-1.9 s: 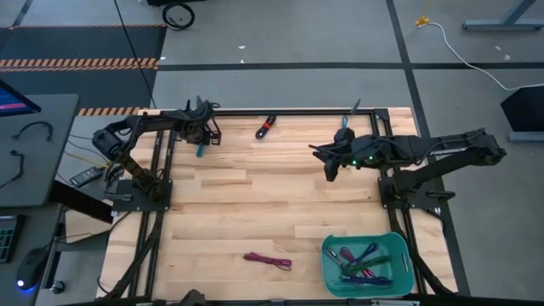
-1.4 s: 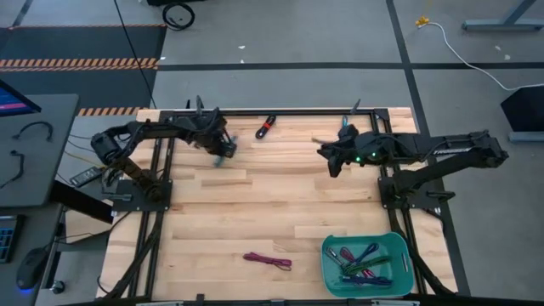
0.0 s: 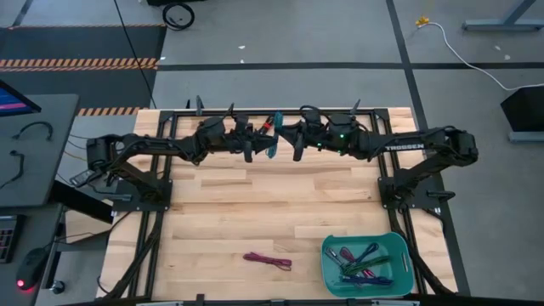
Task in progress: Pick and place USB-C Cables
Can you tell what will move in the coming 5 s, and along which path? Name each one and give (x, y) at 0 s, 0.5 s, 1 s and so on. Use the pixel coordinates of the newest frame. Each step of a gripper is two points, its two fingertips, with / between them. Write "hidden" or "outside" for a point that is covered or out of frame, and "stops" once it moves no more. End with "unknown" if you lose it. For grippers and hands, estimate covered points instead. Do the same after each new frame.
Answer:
teal bundled cable: (275, 135) (338, 203) (354, 229) (357, 244) (359, 252) stops
teal bundled cable: (343, 132) (343, 132) (343, 132) (343, 132) (343, 132) (343, 132) (342, 131) (337, 131) (324, 129) (321, 143) (342, 187)
robot's left gripper: (277, 139)/(278, 141) (259, 159)/(264, 164) (260, 156)/(264, 160) (261, 154)/(265, 159) (266, 146)/(270, 149) (266, 149)/(270, 151) (268, 157)/(272, 159) (268, 156)/(272, 158) (267, 156)/(271, 159) (269, 174)/(273, 178) (268, 184)/(273, 186)
robot's right gripper: (275, 129)/(275, 127) (331, 196)/(331, 195) (363, 243)/(362, 241) (364, 244)/(363, 235) (344, 159)/(350, 155) (332, 135)/(341, 133) (333, 135)/(341, 135) (333, 138)/(334, 138) (326, 135)/(326, 135) (322, 140)/(322, 140) (327, 180)/(327, 180)

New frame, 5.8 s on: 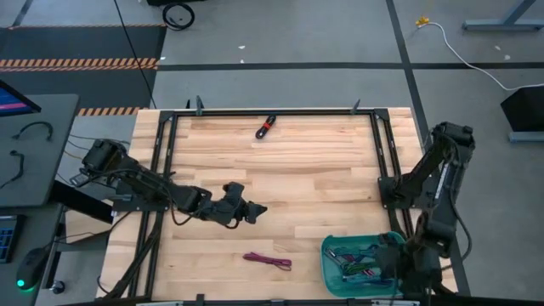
maroon bundled cable: (268, 261) (268, 261) (268, 261) (268, 261) (268, 261) (268, 257) (267, 247) (303, 209) (304, 189) (307, 191) (312, 190)
robot's left gripper: (262, 208)/(267, 210) (260, 209)/(265, 211) (260, 207)/(265, 210) (268, 218)/(271, 226) (261, 263)/(258, 274) (254, 255)/(257, 264) (255, 256)/(255, 257) (297, 221)/(297, 222) (316, 205)/(316, 205) (317, 206)/(317, 207) (313, 203)/(314, 204)
robot's right gripper: (383, 279)/(383, 279) (377, 273)/(377, 273) (378, 271)/(378, 265) (377, 262)/(374, 252) (344, 181)/(349, 173) (334, 203)/(337, 194) (336, 220)/(336, 210) (318, 215)/(318, 206) (309, 205)/(305, 191) (306, 202)/(304, 192) (326, 210)/(324, 201)

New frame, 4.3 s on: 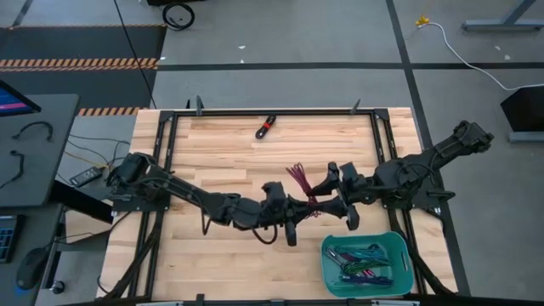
maroon bundled cable: (303, 190) (312, 192) (312, 188) (318, 184) (323, 179) (325, 182) (346, 206) (366, 226) (369, 258) (366, 278) (366, 281)
robot's left gripper: (317, 206)/(317, 207) (314, 206)/(315, 207) (313, 203)/(314, 204) (312, 203)/(313, 204) (305, 199)/(309, 204) (272, 223)/(280, 227) (262, 225)/(268, 227) (294, 221)/(295, 222) (285, 204)/(291, 208) (266, 167)/(275, 171) (260, 123)/(266, 125)
robot's right gripper: (308, 205)/(305, 193) (312, 210)/(310, 202) (315, 207)/(315, 197) (296, 203)/(295, 200) (309, 191)/(309, 190) (306, 188)/(306, 187) (332, 218)/(332, 217) (361, 238)/(361, 237) (374, 264)/(374, 264) (380, 275)/(373, 262) (333, 157)/(339, 149)

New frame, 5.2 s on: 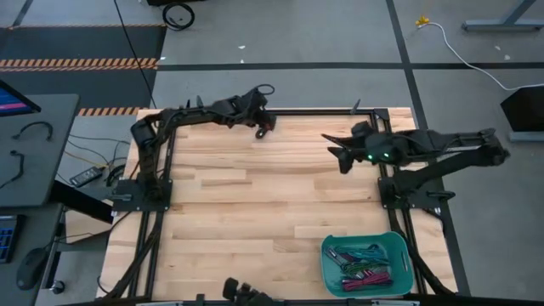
black cable with red strap: (266, 127) (269, 126) (272, 126) (275, 126) (280, 130) (286, 138) (309, 163) (350, 237) (351, 261) (344, 269) (344, 269)
robot's left gripper: (259, 118)/(266, 120) (255, 130)/(265, 131) (263, 130)/(265, 131) (273, 130)/(273, 130) (274, 136)/(275, 136) (282, 142)/(283, 142) (299, 166)/(299, 166) (343, 243)/(343, 243) (351, 246)/(355, 256) (356, 218)/(357, 225) (323, 165)/(323, 165)
robot's right gripper: (329, 149)/(336, 142) (307, 162)/(311, 153) (308, 151)/(311, 142) (314, 145)/(317, 136) (320, 152)/(320, 143) (316, 148)/(308, 141) (337, 158)/(334, 151) (362, 158)/(364, 154) (363, 168)/(363, 163) (390, 160)/(388, 157) (392, 159)/(392, 159)

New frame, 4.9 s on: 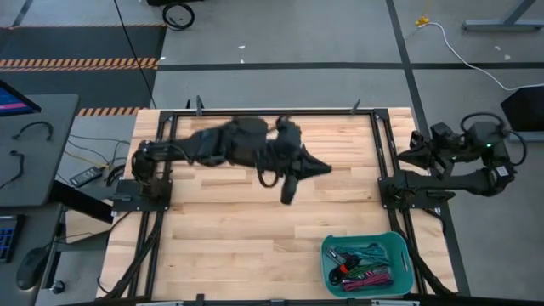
robot's left gripper: (330, 172)/(330, 172) (299, 137)/(299, 137) (272, 122)/(272, 122) (239, 103)/(239, 104) (235, 119)/(235, 119) (216, 143)/(216, 143) (199, 153)/(199, 155) (198, 159)/(198, 160) (211, 173)/(211, 175) (213, 178)/(213, 180) (213, 178)/(213, 180)
robot's right gripper: (396, 158)/(396, 158) (377, 159)/(377, 159) (370, 162)/(370, 162) stops

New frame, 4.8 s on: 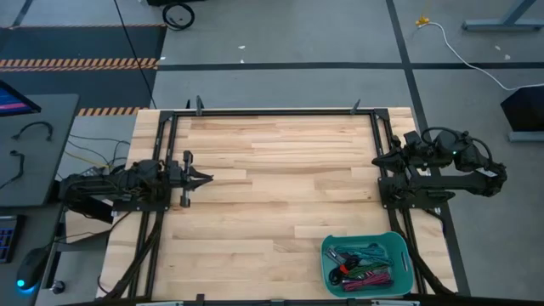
robot's right gripper: (371, 163)/(370, 162) (371, 163)/(370, 162) (371, 163)/(370, 162) (355, 159)/(355, 158) (340, 170)/(340, 170) stops

